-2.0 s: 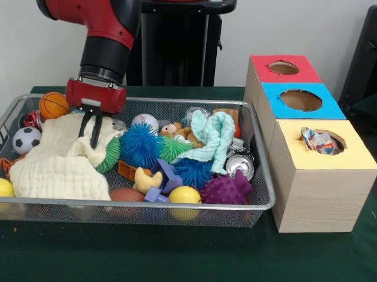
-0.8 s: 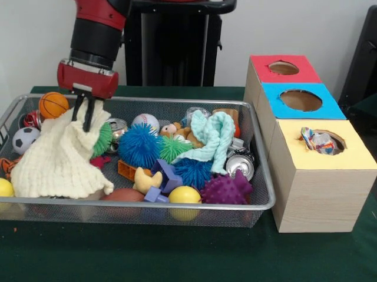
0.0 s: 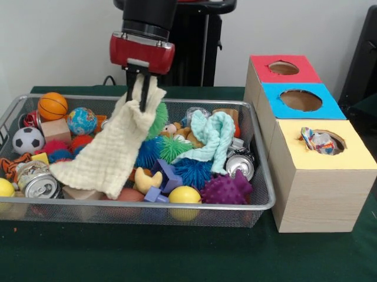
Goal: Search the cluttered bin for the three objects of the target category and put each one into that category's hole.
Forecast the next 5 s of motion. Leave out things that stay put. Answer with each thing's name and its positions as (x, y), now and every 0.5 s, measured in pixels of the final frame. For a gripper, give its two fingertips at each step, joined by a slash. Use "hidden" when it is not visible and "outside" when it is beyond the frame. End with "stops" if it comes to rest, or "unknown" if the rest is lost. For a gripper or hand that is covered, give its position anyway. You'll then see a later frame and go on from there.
cream cloth: (111, 144) (152, 139) (149, 140) (126, 139) (100, 137) (72, 140) (74, 144) (77, 144) (79, 141) stops
green spiky ball: (151, 120) (186, 118) (180, 119) (144, 117) (107, 118) (75, 125) (82, 133) (92, 140) (95, 141) stops
gripper: (129, 107)/(129, 107) (167, 106)/(167, 106) (169, 108)/(168, 108) (124, 107)/(124, 107) (76, 102)/(76, 101) (42, 119)/(40, 119) (49, 142)/(29, 136) (72, 135)/(49, 130) (99, 112)/(72, 105) (115, 101)/(90, 95) (151, 109)/(127, 105)

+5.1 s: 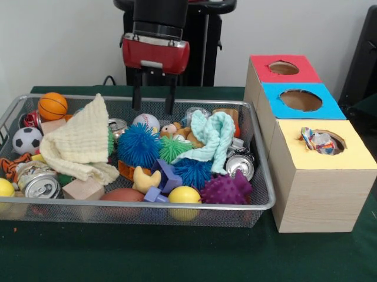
cream cloth: (80, 141) (80, 141) (79, 141) (78, 143) (77, 146) (76, 145) (91, 135) stops
green spiky ball: (96, 142) (96, 142) (96, 142) (94, 143) (95, 143) (96, 143) (103, 141) (105, 145) stops
blue spiky ball with eyes: (140, 146) (139, 146) (134, 147) (126, 150) (128, 151) (129, 150) (137, 149) (137, 150) (134, 152) stops
green spiky ball with eyes: (174, 149) (173, 150) (168, 153) (163, 158) (164, 156) stops
yellow plush toy: (147, 180) (147, 180) (141, 179) (128, 178) (123, 182) stops
purple plastic block: (167, 176) (167, 176) (162, 176) (155, 180) (160, 186) stops
orange plastic block: (134, 173) (134, 173) (129, 174) (123, 176) (129, 176) stops
gripper: (160, 112)/(137, 108) (178, 127)/(156, 124) (167, 159)/(148, 155) (133, 167)/(112, 160) (98, 157)/(77, 148) (98, 156)/(78, 148) (130, 140)/(111, 134) (157, 122)/(138, 117) (195, 115)/(176, 112) (219, 118)/(199, 117) (238, 129)/(219, 129)

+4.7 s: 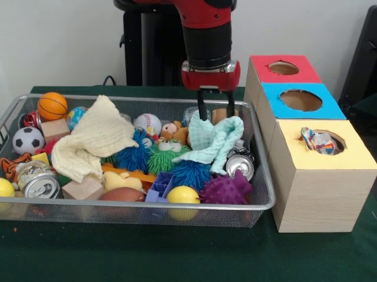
mint cloth: (212, 142) (210, 142) (209, 146) (211, 146) (203, 150) (187, 157) (140, 149) (105, 140) (102, 128) (119, 112) (143, 118)
green spiky ball with eyes: (166, 157) (166, 157) (166, 157) (166, 158) (162, 159) (158, 160) (162, 159) stops
gripper: (225, 120)/(205, 119) (239, 135)/(221, 135) (234, 149)/(218, 150) (226, 155)/(226, 155) (204, 159)/(204, 159) (173, 150)/(173, 150) (126, 129)/(126, 129) (95, 116)/(95, 116) (82, 108)/(82, 108) (113, 82)/(113, 82) (145, 92)/(145, 92)

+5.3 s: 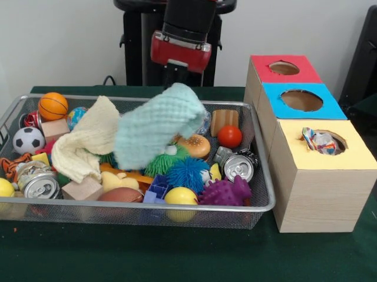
mint cloth: (158, 125) (200, 142) (217, 153) (216, 151) (216, 153) (212, 153) stops
gripper: (167, 101)/(167, 101) (197, 117)/(197, 117) (228, 145)/(223, 146) (245, 144)/(225, 145) (243, 116)/(221, 115) (227, 108)/(204, 104) (190, 116)/(170, 111) (177, 107)/(160, 101) (149, 108)/(132, 99) (117, 109)/(101, 99) (92, 113)/(77, 102)

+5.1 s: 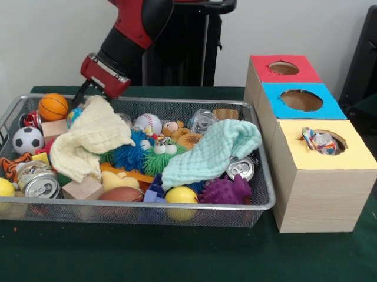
cream cloth: (90, 139) (89, 141) (89, 141) (88, 141) (88, 141) (88, 141) (87, 142) (85, 143) (83, 145) (78, 149) (51, 132)
green spiky ball: (103, 147) hidden hidden (101, 147) (101, 147) (101, 147) (101, 148) (101, 149) hidden hidden (69, 131)
globe ball: (80, 121) (57, 134) (38, 137) stops
gripper: (93, 113)/(78, 102) (77, 122)/(61, 110) (57, 113)/(39, 99) (44, 114)/(24, 99) (65, 135)/(46, 122) (135, 115)/(117, 105) (134, 113)/(115, 104) (112, 136)/(94, 128) (111, 148)/(94, 140) (102, 148)/(101, 147) (78, 129)/(77, 128)

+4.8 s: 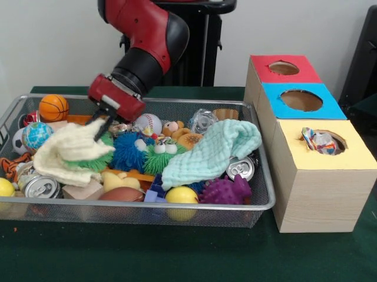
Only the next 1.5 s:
cream cloth: (71, 152) (21, 103) (10, 68) (8, 65)
green spiky ball: (92, 153) (34, 99) (21, 64) (18, 64)
gripper: (71, 123)/(70, 122) (25, 50)/(25, 49) (11, 22)/(11, 20) (42, 86)/(41, 85)

